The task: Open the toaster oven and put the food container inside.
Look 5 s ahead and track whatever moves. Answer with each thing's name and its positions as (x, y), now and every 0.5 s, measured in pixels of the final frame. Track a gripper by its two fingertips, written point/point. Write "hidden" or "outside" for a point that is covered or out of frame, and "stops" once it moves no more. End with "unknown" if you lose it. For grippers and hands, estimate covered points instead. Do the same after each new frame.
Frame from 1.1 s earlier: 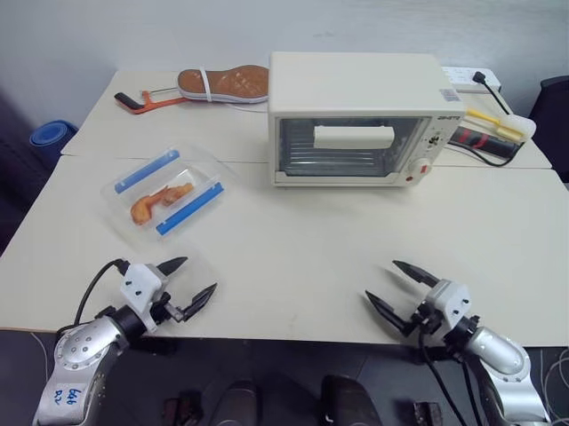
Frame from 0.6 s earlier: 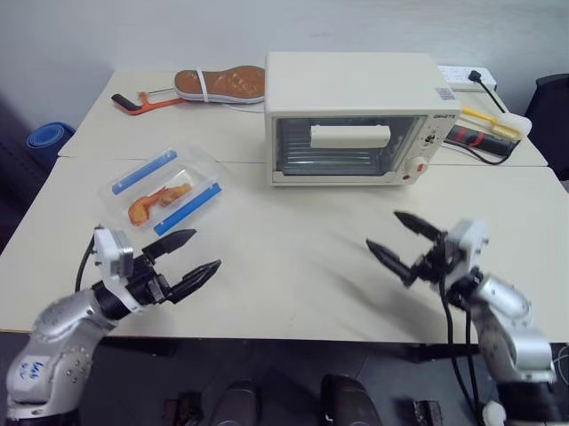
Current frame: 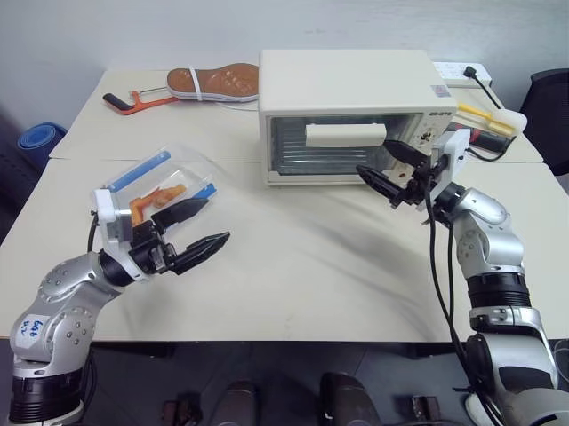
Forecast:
clear food container with blue clips: (156, 193) (163, 192) (159, 192) (163, 191) (168, 191) (170, 191) (162, 192) (153, 193) (190, 202) (286, 203) (329, 200)
glass toaster oven door with white handle: (339, 146) (347, 173) (344, 167) (343, 182) (343, 202) (342, 217) (337, 216) (335, 215) (340, 216) stops
orange chicken wing: (137, 208) (143, 206) (140, 207) (143, 206) (148, 204) (150, 204) (143, 205) (136, 204) (169, 204) (254, 198) (294, 194)
small chicken drumstick: (169, 194) (174, 192) hidden hidden hidden (181, 191) (174, 192) (169, 196) (198, 213) (270, 222) (300, 217)
left gripper: (209, 200)/(230, 233) (212, 183)/(232, 203) (269, 146)/(272, 150) (221, 177)/(234, 184) (153, 214)/(182, 225) (88, 239)/(128, 247) (89, 218)/(112, 215) (129, 213)/(131, 217) (152, 210)/(153, 215) (237, 198)/(237, 204) (276, 180)/(275, 186)
right gripper: (382, 142)/(356, 166) (373, 190)/(349, 220) (375, 181)/(348, 212) (372, 191)/(349, 227) (369, 205)/(348, 245) (366, 217)/(348, 260) (366, 220)/(348, 264) (368, 225)/(348, 268) (389, 233)/(366, 272) (432, 252)/(401, 288) (441, 259)/(406, 293)

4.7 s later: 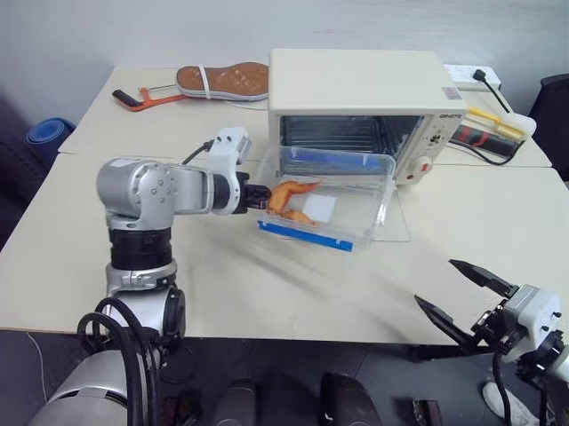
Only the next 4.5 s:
clear food container with blue clips: (325, 199) (332, 201) (343, 203) (347, 193) (339, 161) (337, 152) (334, 143) stops
glass toaster oven door with white handle: (340, 215) (340, 215) (345, 216) (347, 216) (339, 214) (338, 214) (336, 214) (339, 213) (340, 158) (340, 144)
orange chicken wing: (287, 193) (299, 194) (311, 194) (314, 190) (307, 169) (306, 155) (305, 142) (308, 142) (304, 141) (303, 138)
small chicken drumstick: (299, 218) (301, 216) (307, 214) (310, 207) (304, 184) (302, 172) (300, 160) (303, 160) (300, 158) hidden
left gripper: (271, 192)/(270, 198) (279, 172)/(279, 178) (273, 195)/(273, 199) (282, 232)/(283, 236) (310, 198)/(311, 202) (291, 196)/(295, 203) (271, 193)/(279, 205) (230, 211)/(244, 242) (225, 166)/(246, 195) (208, 218)/(225, 253)
right gripper: (449, 260)/(414, 296) (436, 258)/(400, 291) (392, 261)/(369, 281) (348, 245)/(347, 248) (370, 202)/(370, 204) (388, 198)/(387, 200) (405, 193)/(405, 196) (385, 239)/(385, 242) (404, 151)/(401, 154) (392, 203)/(384, 225)

